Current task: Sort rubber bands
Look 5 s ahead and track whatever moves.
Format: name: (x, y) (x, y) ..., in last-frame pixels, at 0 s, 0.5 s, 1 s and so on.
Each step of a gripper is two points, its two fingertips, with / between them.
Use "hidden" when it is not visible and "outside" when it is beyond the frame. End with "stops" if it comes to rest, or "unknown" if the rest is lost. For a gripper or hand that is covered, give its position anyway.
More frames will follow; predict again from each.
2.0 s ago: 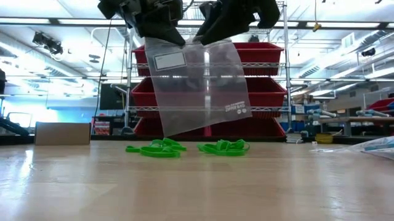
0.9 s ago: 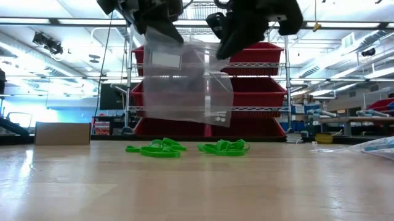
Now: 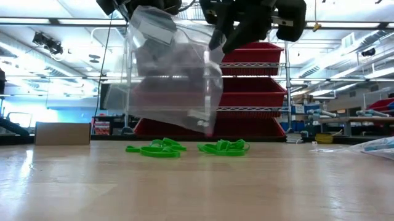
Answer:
clear zipper bag: (167, 74) (140, 56) (164, 61) (185, 65) (204, 65) (211, 77) (197, 75) (175, 59) (160, 48) (173, 58) (186, 68)
robot's left gripper: (173, 28)/(173, 28) (165, 3)/(165, 3) (168, 7)/(168, 7) (181, 28)/(181, 28) (193, 54)/(193, 54) (203, 51)/(203, 51) (206, 56)/(206, 50) (197, 22)/(195, 6) (190, 14)/outside (158, 63)/(155, 49) (142, 122)/(139, 114)
robot's right gripper: (223, 51)/(212, 48) (212, 46)/(205, 43) (208, 39)/(208, 39) (208, 35)/(208, 35) (198, 24)/(198, 24) (192, 52)/(192, 52) (192, 56)/(192, 56) (200, 22)/(200, 22) (207, 22)/(207, 22) (251, 63)/(251, 63) (244, 60)/(244, 60)

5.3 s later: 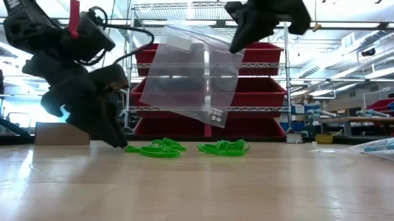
clear zipper bag: (194, 74) (192, 70) (191, 68) (191, 68) (192, 69) (191, 68) (199, 75) (207, 82) (213, 85) (212, 85) (207, 81)
green rubber band: (144, 149) (148, 147) (124, 143) (130, 123) (147, 99) (141, 105) (161, 59) (170, 58) (165, 107) (161, 147) (162, 146)
green rubber band: (167, 144) (167, 144) (141, 145) (144, 131) (157, 113) (146, 137) (144, 146) stops
green rubber band: (161, 147) (161, 147) (132, 148) (123, 149) (119, 151) stops
robot's left gripper: (125, 145)/(117, 143) (136, 163)/(130, 164) (109, 151)/(109, 151) (134, 98)/(133, 98) (147, 80)/(147, 80) (144, 97)/(141, 95) (157, 60)/(155, 57) (168, 19)/(164, 17) (145, 74)/(141, 73) (137, 128)/(129, 126) (149, 152)/(143, 153)
robot's right gripper: (232, 52)/(232, 52) (223, 47)/(223, 47) (226, 46)/(226, 46) (226, 44)/(226, 44) (228, 45)/(228, 45) (227, 44)/(227, 44) (237, 51)/(237, 51) (248, 52)/(248, 52) (256, 58)/(256, 58) (250, 56)/(250, 56) (245, 53)/(245, 53)

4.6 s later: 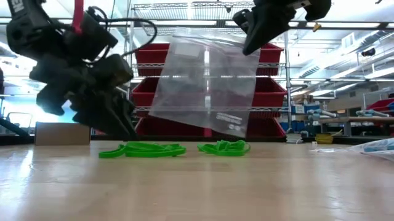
clear zipper bag: (207, 82) (207, 81) (209, 83) (206, 89) (205, 91) (203, 91) (202, 91) (201, 90) (201, 88) (200, 89) (201, 93)
green rubber band: (161, 147) (163, 146) (147, 133) (179, 47) (201, 32) (208, 49) (204, 52) (202, 65) (207, 105) (196, 122) (197, 125)
robot's left gripper: (135, 137)/(127, 136) (150, 156)/(145, 158) (134, 137)/(133, 137) (171, 6)/(171, 6) (195, 33)/(195, 33) (202, 47)/(202, 47) (202, 46)/(201, 46) (200, 45)/(194, 47) (195, 23)/(185, 22) (195, 24)/(181, 18) (197, 32)/(183, 26)
robot's right gripper: (246, 53)/(246, 53) (246, 53)/(246, 53) (247, 54)/(247, 54) (246, 66)/(246, 66) (242, 67)/(242, 67) (241, 67)/(241, 67) (239, 65)/(239, 65) stops

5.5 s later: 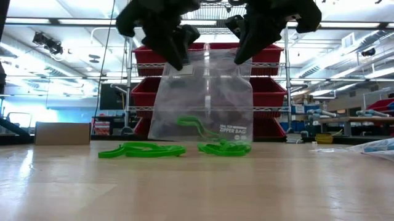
clear zipper bag: (203, 97) (198, 96) (192, 96) (179, 98) (165, 101) (159, 112) (160, 113) (161, 114) (165, 113) (174, 111) (180, 108)
green rubber band: (199, 128) (190, 130) (180, 131) (170, 135) (160, 139) (161, 146) (162, 146) (164, 146) (166, 146) (168, 145) (173, 144)
green rubber band: (233, 146) (233, 146) (233, 146) (233, 146) (233, 146) (233, 146) (232, 146) (232, 146) (225, 112) (203, 50) (179, 67)
robot's left gripper: (190, 69)/(181, 68) (172, 73)/(165, 72) (166, 65)/(166, 65) (151, 66)/(151, 66) (135, 72)/(135, 72) (119, 104)/(119, 104) (134, 101)/(134, 101) (127, 104)/(127, 104) (125, 104)/(125, 104) (137, 100)/(137, 100) (138, 99)/(138, 99)
robot's right gripper: (237, 63)/(237, 63) (236, 62)/(236, 62) (231, 62)/(231, 62) (245, 41)/(242, 41) (256, 74)/(252, 75) (251, 115)/(249, 114) (245, 126)/(244, 125) (221, 156)/(220, 155) (229, 121)/(229, 121) (193, 43)/(193, 43) (178, 69)/(178, 69)

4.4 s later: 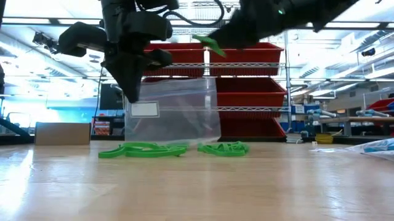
clear zipper bag: (172, 111) (179, 109) (183, 106) (182, 106) (189, 105) (188, 103) (184, 101) (176, 103) (159, 115) (170, 115) (174, 114)
green rubber band: (167, 145) (171, 144) (179, 142) (176, 144) (181, 144) (179, 143) (177, 140) (176, 138) (166, 147) (171, 147) (171, 147)
green rubber band: (209, 45) (177, 69) (186, 60) (192, 70) (193, 70) (192, 81) (191, 93) (183, 97) (166, 121) (178, 123) (182, 121)
green rubber band: (231, 148) (231, 148) (231, 148) (231, 148) (231, 148) (231, 148) (231, 148) (231, 148) (231, 148) (231, 148) (228, 137)
green rubber band: (222, 147) (222, 147) (222, 147) (222, 147) (222, 147) (222, 147) (222, 147) (222, 147) (222, 147) (221, 147) (217, 135)
robot's left gripper: (133, 101)/(133, 101) (138, 99)/(138, 99) (143, 90)/(143, 90) (150, 83)/(150, 83) (158, 83)/(158, 83) (170, 70)/(170, 70) (154, 76)/(153, 76) (152, 69)/(152, 69) (125, 106)/(125, 106) (137, 109)/(137, 109) (142, 107)/(142, 107)
robot's right gripper: (202, 44)/(202, 44) (176, 68)/(176, 68) (180, 70)/(180, 70) (186, 76)/(186, 76) (190, 79)/(190, 79) (192, 78)/(192, 78) (196, 71)/(195, 69) (224, 50)/(222, 50) (234, 100)/(230, 99) (217, 135)/(216, 135) (208, 150)/(207, 149)

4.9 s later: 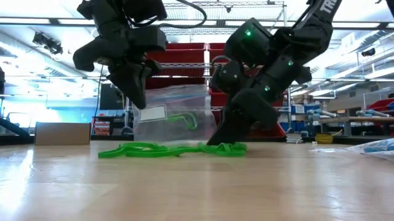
clear zipper bag: (174, 114) (174, 114) (176, 113) (177, 113) (177, 113) (179, 112) (183, 111) (186, 110) (185, 110) (185, 110) (188, 109)
green rubber band: (182, 121) (182, 120) (184, 120) (185, 120) (185, 120) (188, 119) (191, 117) (193, 115) (192, 116) (191, 116) (195, 114)
green rubber band: (230, 148) (221, 94) (228, 78) (240, 86) (255, 104) (285, 151) stops
green rubber band: (219, 147) (213, 84) (218, 68) (228, 79) (236, 99) (238, 149) (238, 149) (237, 148) (235, 128) (205, 42) (171, 64)
robot's left gripper: (143, 107)/(142, 107) (142, 107)/(142, 107) (143, 106)/(143, 106) (144, 105)/(144, 105) (143, 105)/(143, 105) (146, 103)/(146, 103) (151, 101)/(151, 101) (152, 100)/(152, 100) (151, 100)/(151, 100) (151, 100)/(151, 100) (155, 98)/(155, 98)
robot's right gripper: (208, 152)/(207, 151) (204, 86)/(204, 86) (211, 54)/(211, 54) (216, 56)/(216, 56) (228, 84)/(228, 84) (231, 88)/(230, 88) (256, 125)/(251, 126) (243, 165)/(239, 163) (253, 143)/(253, 143) (200, 41)/(200, 41) (176, 66)/(176, 66)

